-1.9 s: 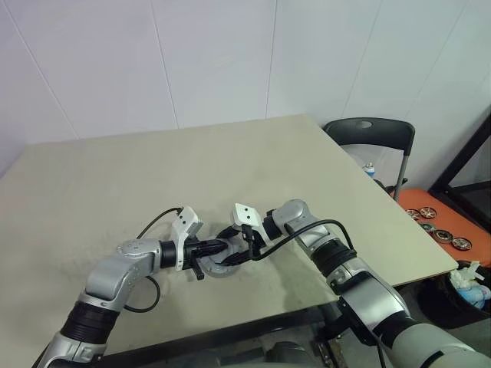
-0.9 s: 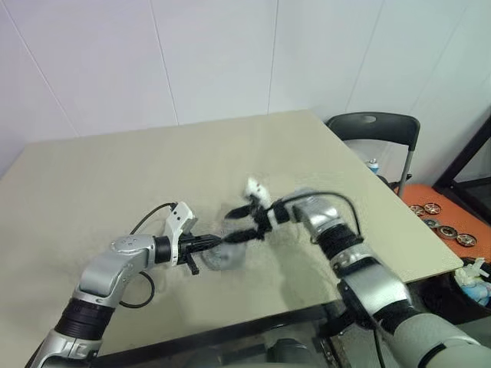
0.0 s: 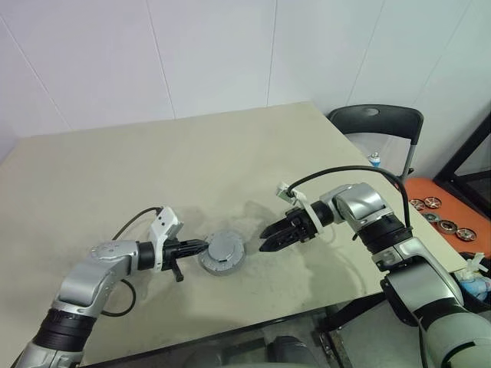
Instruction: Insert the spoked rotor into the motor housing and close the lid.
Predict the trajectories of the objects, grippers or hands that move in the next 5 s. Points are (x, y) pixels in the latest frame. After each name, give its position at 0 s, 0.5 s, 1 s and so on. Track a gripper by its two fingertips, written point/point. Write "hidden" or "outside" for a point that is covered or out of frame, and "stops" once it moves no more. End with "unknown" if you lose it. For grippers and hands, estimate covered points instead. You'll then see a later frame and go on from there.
left gripper: (209, 243)/(209, 246) (200, 255)/(201, 258) (199, 257)/(200, 259) (198, 257)/(198, 259) (194, 257)/(195, 259) (191, 250)/(192, 252) (188, 241)/(189, 243) (189, 252)/(190, 255) (190, 257)/(190, 259) (187, 259)/(188, 262) (186, 261)/(187, 263)
right gripper: (259, 237)/(259, 250) (255, 235)/(253, 251) (257, 240)/(255, 261) (246, 233)/(248, 261) (234, 231)/(236, 263) (227, 229)/(228, 261) (220, 228)/(220, 258) (220, 230)/(221, 258) (221, 233)/(223, 259) stops

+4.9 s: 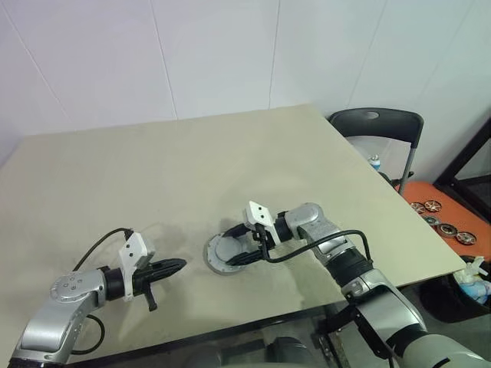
left gripper: (186, 261)/(186, 263) (186, 261)/(187, 263) (187, 259)/(188, 262) (188, 259)/(189, 261) (189, 259)/(190, 261) (189, 255)/(190, 258) (199, 237)/(199, 240) (202, 237)/(203, 240) (218, 238)/(219, 240) (230, 243)/(230, 245) (234, 243)/(234, 245)
right gripper: (222, 235)/(226, 263) (219, 229)/(220, 255) (221, 231)/(222, 256) (221, 231)/(223, 257) (222, 232)/(225, 259) stops

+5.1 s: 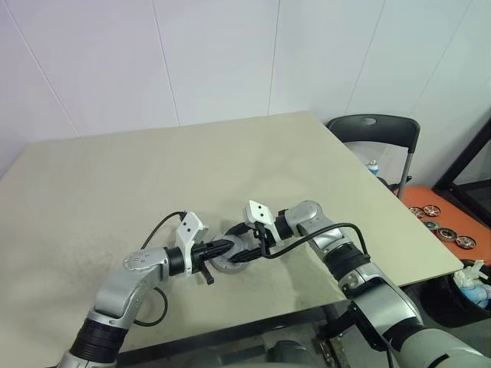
grey round lid: (231, 250) (231, 249) (231, 248) (232, 248) (232, 249) (231, 248) (227, 247) (225, 247) (221, 246) (216, 244) (213, 242)
grey motor housing: (229, 254) (229, 253) (230, 251) (231, 252) (231, 253) (231, 252) (226, 251) (224, 252) (219, 251) (215, 248) (212, 245)
left gripper: (234, 242)/(234, 245) (233, 241)/(233, 243) (232, 237)/(232, 239) (228, 237)/(228, 239) (224, 236)/(224, 239) (219, 237)/(219, 239) (215, 237)/(215, 240) (213, 234)/(214, 236) (211, 231)/(212, 234) (207, 228)/(208, 230) (203, 226)/(204, 228)
right gripper: (225, 235)/(228, 261) (226, 229)/(227, 259) (229, 228)/(228, 257) (247, 231)/(245, 253) (266, 234)/(262, 249) (268, 252)/(265, 261) (250, 255)/(247, 260) (235, 256)/(238, 259) (223, 253)/(231, 256) (217, 245)/(226, 250) (215, 239)/(223, 245)

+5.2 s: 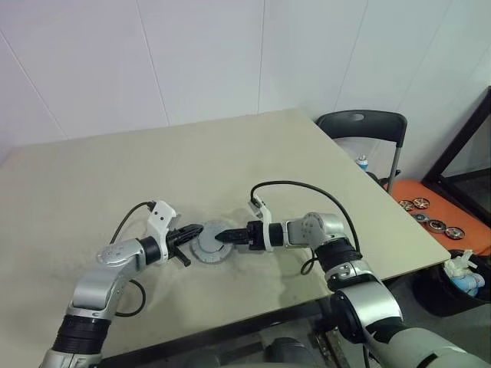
grey round lid: (213, 241) (211, 238) (209, 228) (197, 207) (198, 205) (200, 204) (204, 201) stops
grey motor housing: (212, 245) (210, 241) (209, 232) (198, 212) (199, 211) (201, 209) (204, 206) (204, 205) stops
left gripper: (203, 226)/(203, 228) (185, 219)/(186, 221) (172, 219)/(173, 221) (150, 206)/(150, 210) (173, 210)/(170, 218) (193, 202)/(190, 213) (203, 193)/(199, 208) (205, 190)/(201, 206) (201, 192)/(198, 207) stops
right gripper: (214, 237)/(222, 244) (213, 232)/(221, 240) (215, 219)/(221, 231) (203, 199)/(210, 212) (203, 198)/(210, 211) (205, 196)/(212, 209) (208, 193)/(215, 206) (208, 191)/(215, 205) (206, 193)/(213, 206) (204, 193)/(212, 206) (203, 196)/(213, 210)

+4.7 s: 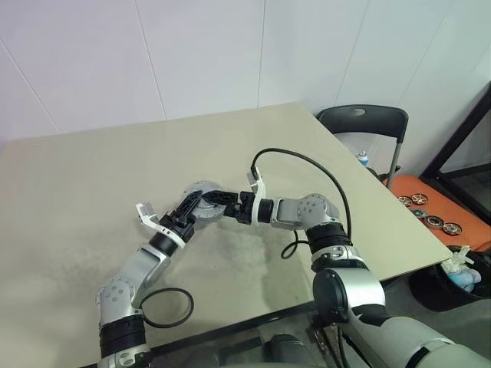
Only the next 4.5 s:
grey round lid: (203, 199) (199, 199) (128, 204) (83, 220) (62, 240) (41, 255) (34, 261) (34, 259) hidden hidden
grey motor housing: (203, 204) (199, 203) (129, 209) (85, 226) (64, 245) (43, 259) (36, 265) (36, 264) hidden hidden
left gripper: (202, 191)/(198, 205) (197, 190)/(194, 205) (125, 196)/(127, 210) (81, 212)/(85, 226) (70, 230)/(73, 244) (55, 239)/(63, 250) (42, 230)/(66, 238) (101, 212)/(122, 234) (130, 210)/(150, 236) (117, 212)/(142, 231)
right gripper: (201, 196)/(212, 211) (205, 195)/(213, 209) (205, 204)/(216, 215) (204, 208)/(218, 217) (208, 210)/(221, 219) (205, 212)/(216, 218) (203, 208)/(207, 211) (203, 203)/(207, 221) (215, 201)/(214, 226) (219, 195)/(214, 218)

